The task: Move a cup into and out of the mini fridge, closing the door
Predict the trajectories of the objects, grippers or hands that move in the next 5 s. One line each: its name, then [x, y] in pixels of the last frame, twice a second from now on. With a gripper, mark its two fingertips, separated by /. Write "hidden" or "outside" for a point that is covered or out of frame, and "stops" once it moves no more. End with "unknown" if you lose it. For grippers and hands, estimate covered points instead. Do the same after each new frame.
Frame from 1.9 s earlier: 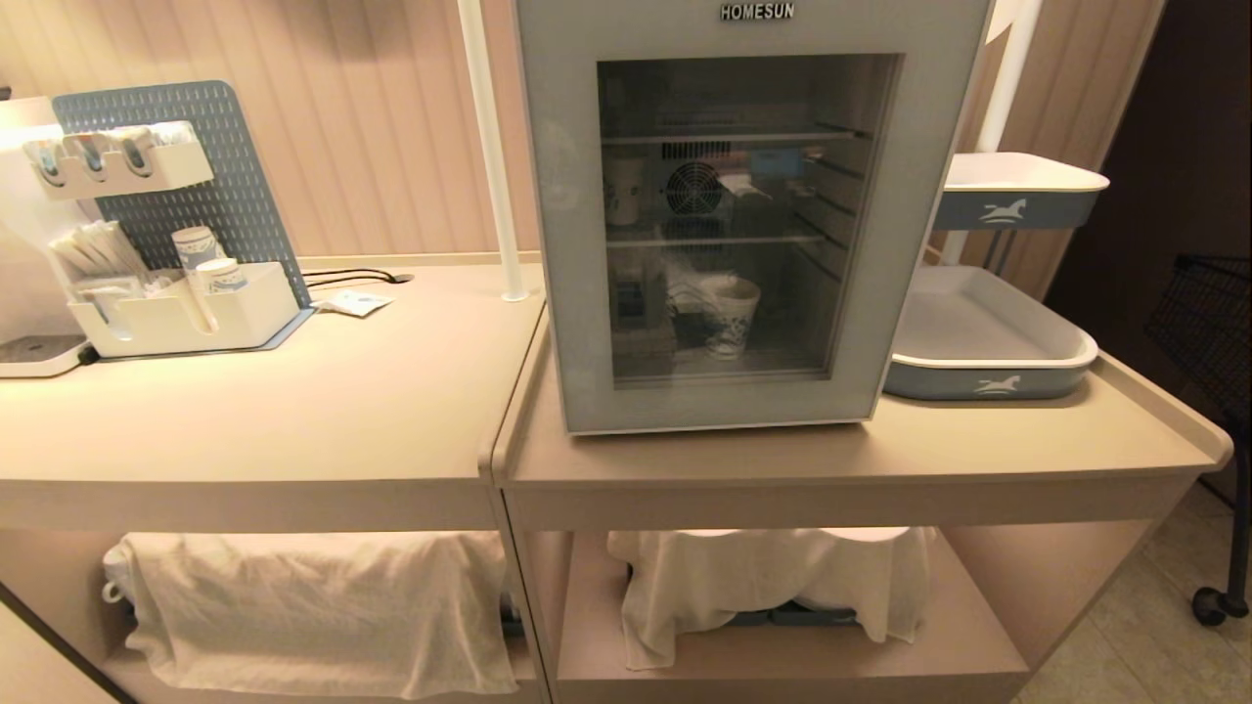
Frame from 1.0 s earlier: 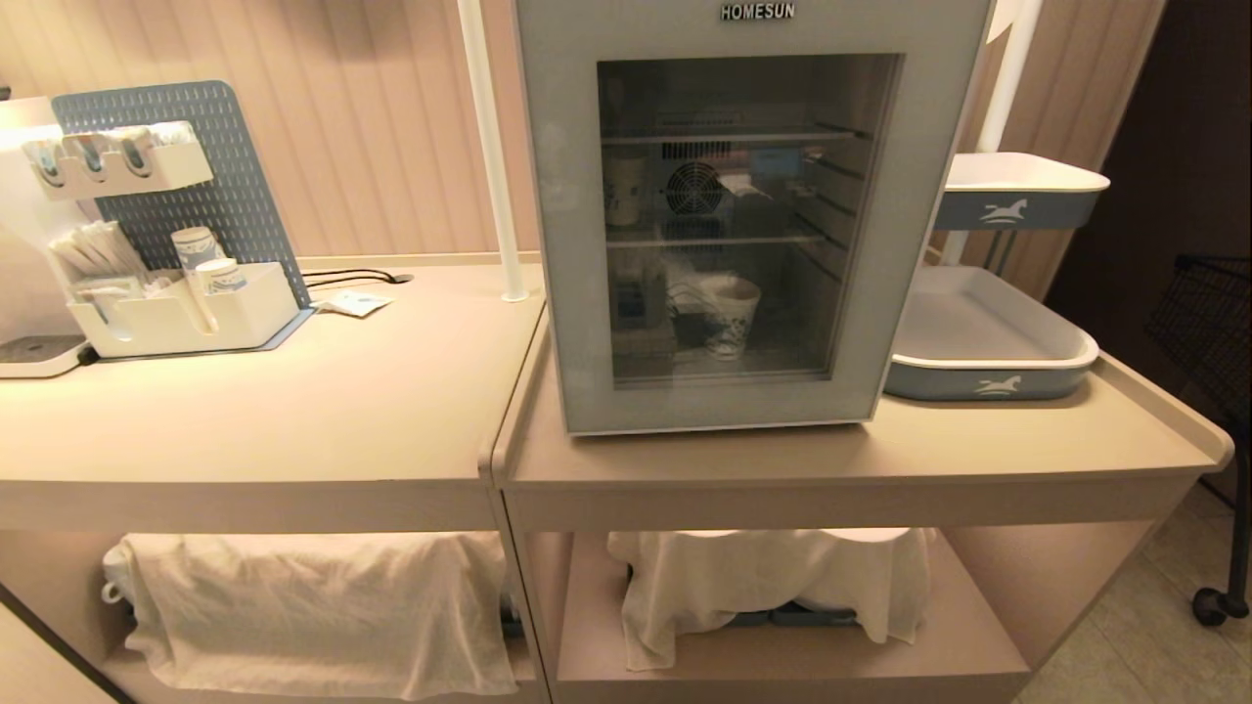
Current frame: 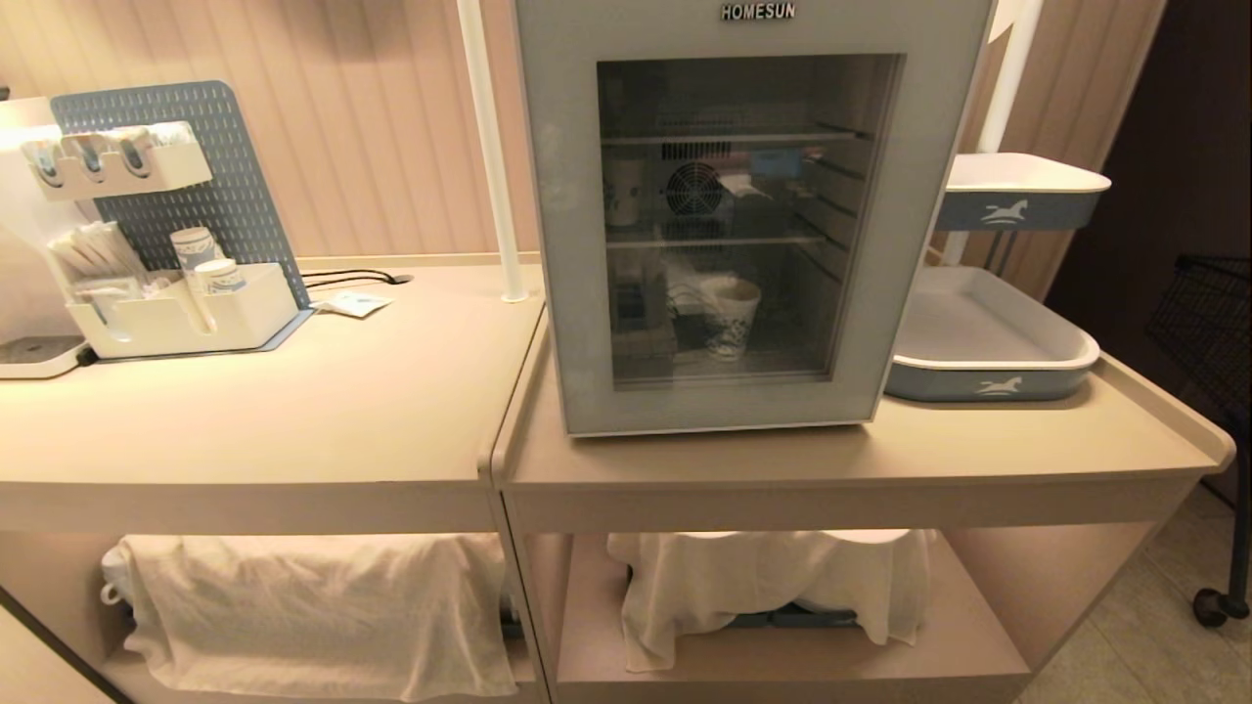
robot's left gripper: outside [28, 512]/[28, 514] [114, 406]/[115, 406] [258, 295]/[260, 294] [342, 210]/[343, 208] [420, 220]/[422, 218] [416, 203]/[418, 201] [431, 181]/[433, 178] [488, 209]/[490, 207] [497, 235]/[498, 233] [491, 212]/[492, 210]

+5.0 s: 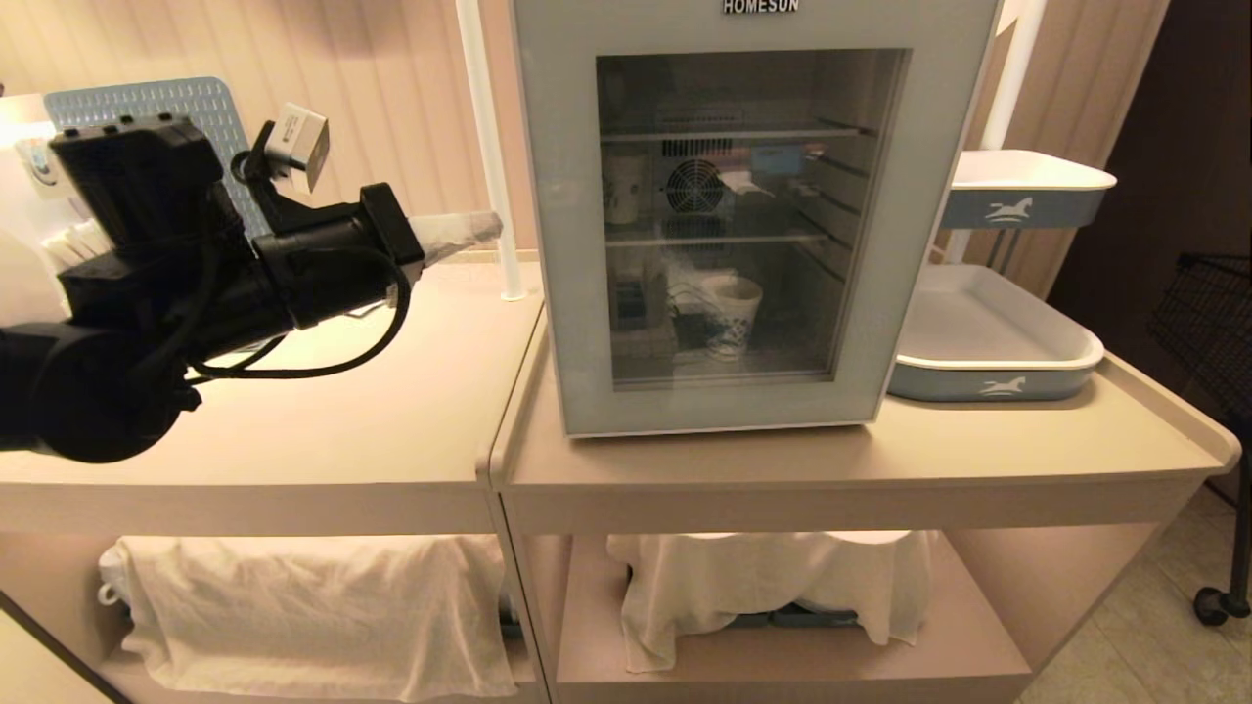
robot's left gripper: [491, 212]/[492, 210] [467, 216]/[468, 214] [442, 215]/[450, 206] [428, 236]/[457, 208] [437, 291]/[481, 267] [450, 287]/[500, 269] [497, 293]/[550, 271] [520, 285]/[578, 272] [508, 291]/[567, 299] [510, 268]/[567, 275] [511, 242]/[569, 248]

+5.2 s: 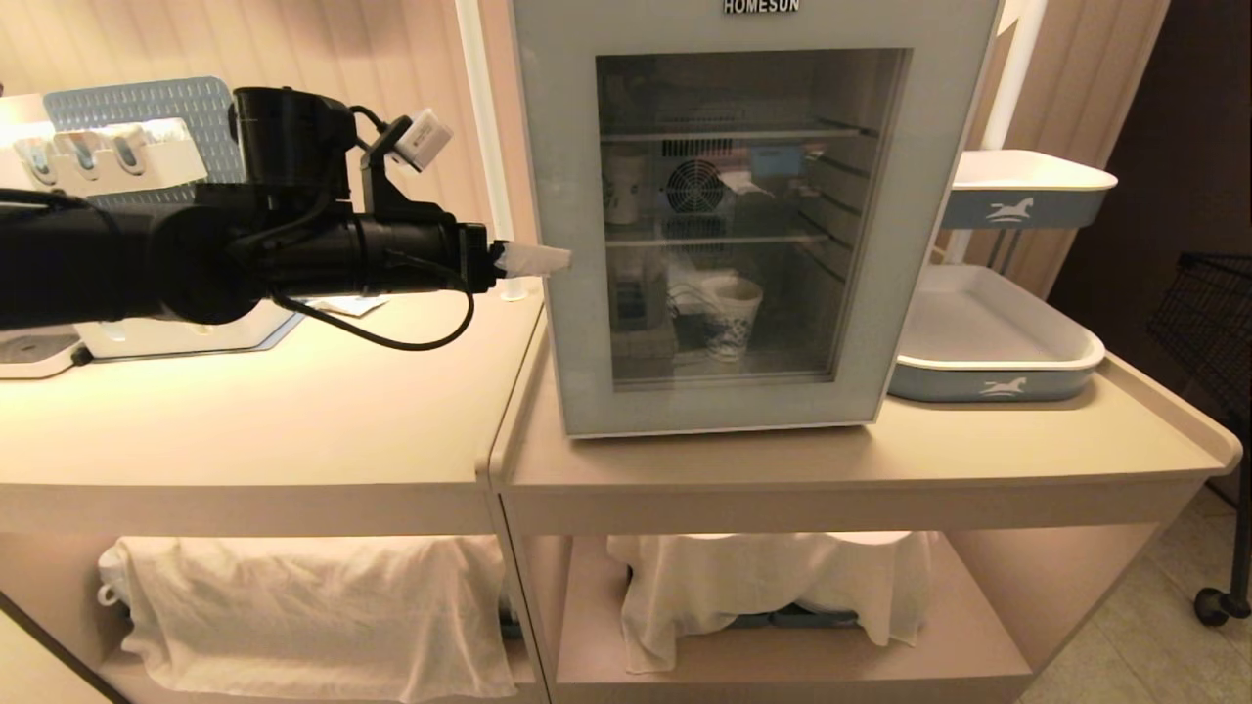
robot's left gripper: [513, 243]/[572, 248] [523, 241]/[584, 246] [529, 204]/[593, 207] [531, 190]/[595, 193] [534, 206]/[597, 208] [538, 222]/[601, 222] [536, 224]/[600, 221] [528, 237]/[592, 235] [517, 230]/[582, 229] [521, 225]/[586, 225] [526, 231]/[592, 236]

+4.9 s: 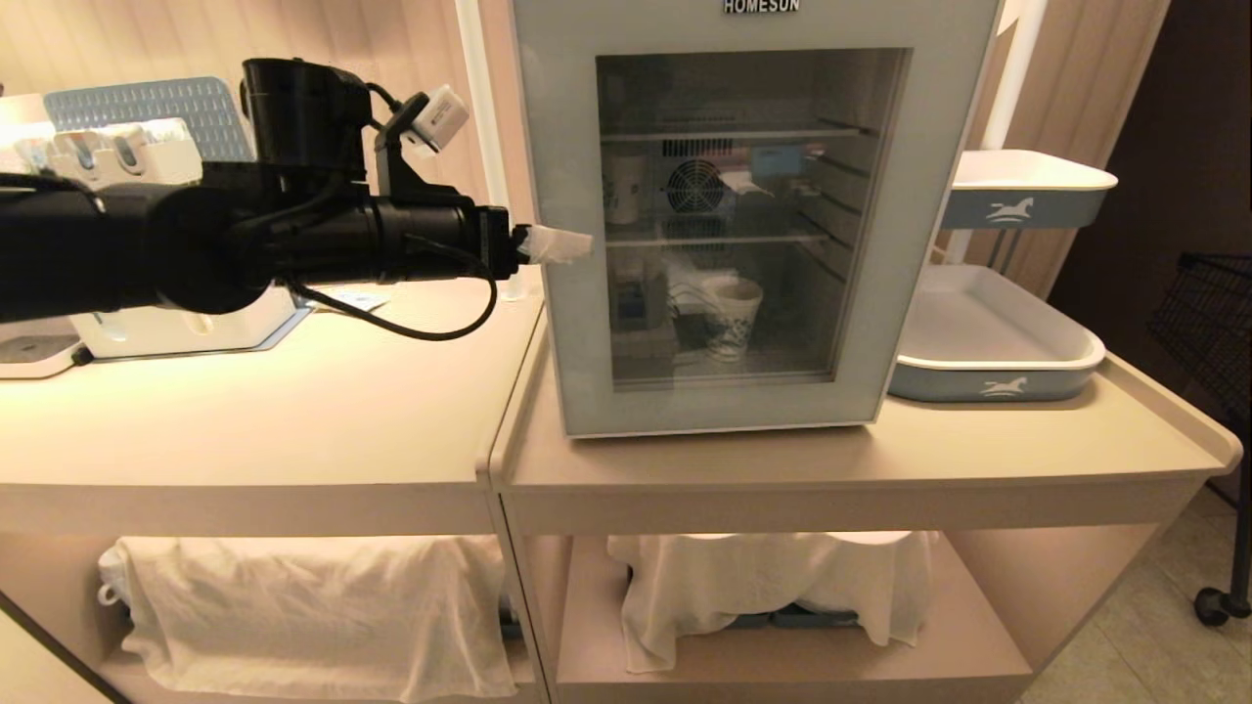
mini fridge glass door: [743, 205] [743, 205] [743, 205] [743, 205] [743, 205] [743, 205] [743, 205] [744, 207] [746, 215] [750, 229] [755, 237]
robot's left gripper: [525, 228]/[591, 232] [532, 241]/[596, 247] [539, 249]/[603, 253] [539, 247]/[604, 250] [545, 245]/[611, 246] [549, 241]/[616, 243] [550, 240]/[618, 239] [552, 247]/[621, 245] [547, 249]/[618, 246] [538, 276]/[612, 266] [429, 325]/[497, 320]

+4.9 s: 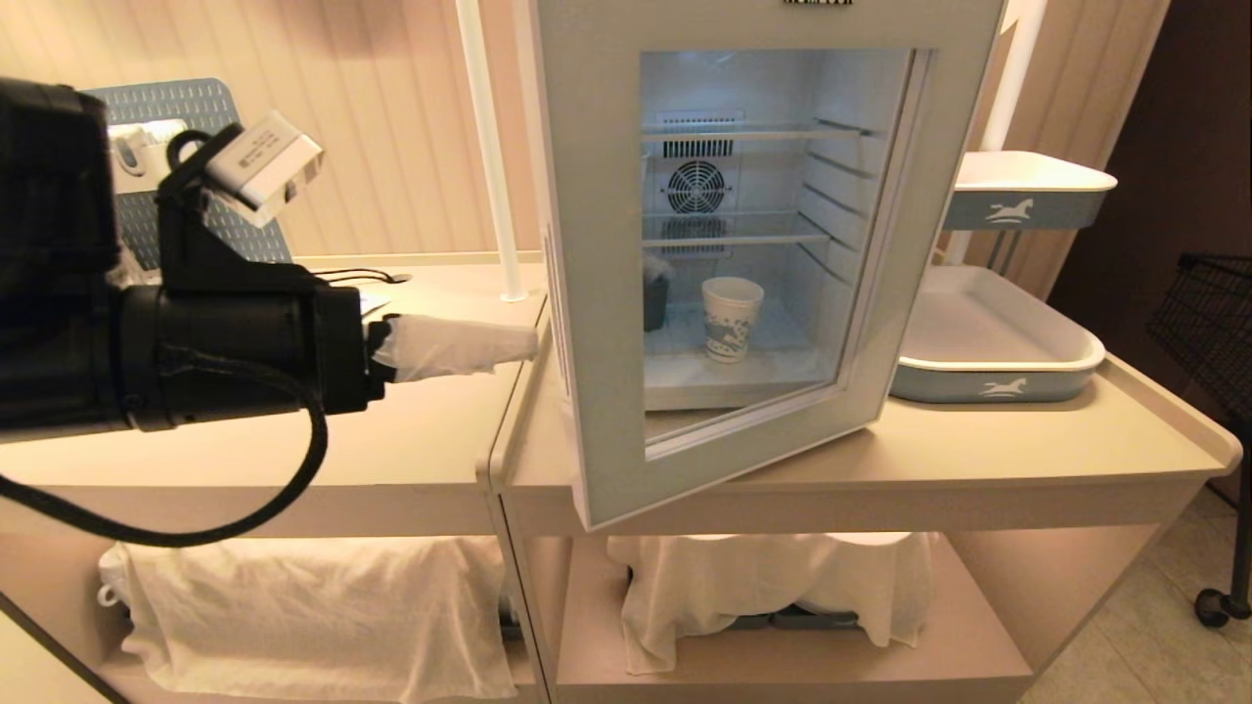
mini fridge glass door: [755, 237] [755, 237] [755, 237] [755, 237] [755, 237] [755, 237] [761, 247] [770, 258] [861, 289] [1059, 333] [1082, 336]
robot's left gripper: [464, 324]/[534, 321] [392, 325]/[460, 315] [400, 319]/[468, 317] [433, 318]/[443, 318] [481, 287]/[484, 287] [522, 284]/[525, 285] [565, 293]/[569, 294] [613, 287]/[616, 287] [765, 283]/[771, 283] [762, 291]/[767, 291] [734, 298]/[739, 298]

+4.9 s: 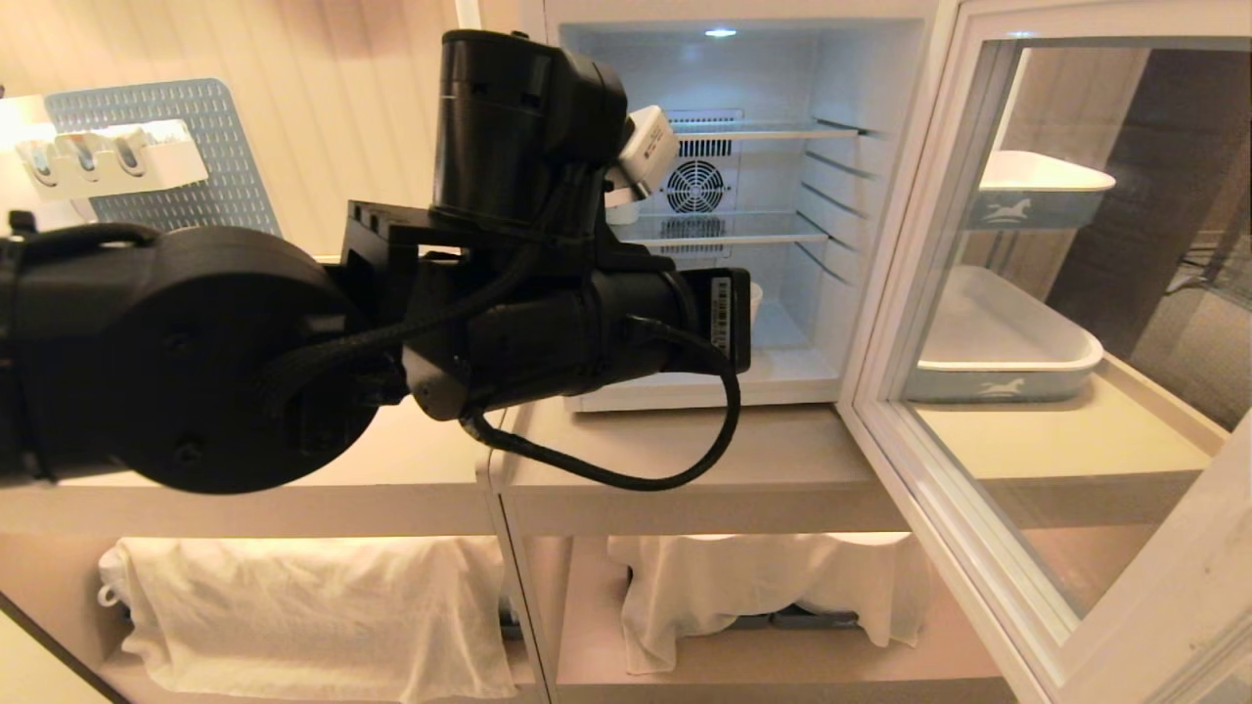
robot's left gripper: [735, 299]/[740, 298] [803, 311]/[809, 310] [1068, 346]/[1077, 346] [1200, 471]/[1212, 473] outside [893, 392]/[899, 393] [437, 313]/[442, 313] [85, 559]/[90, 561] outside outside outside

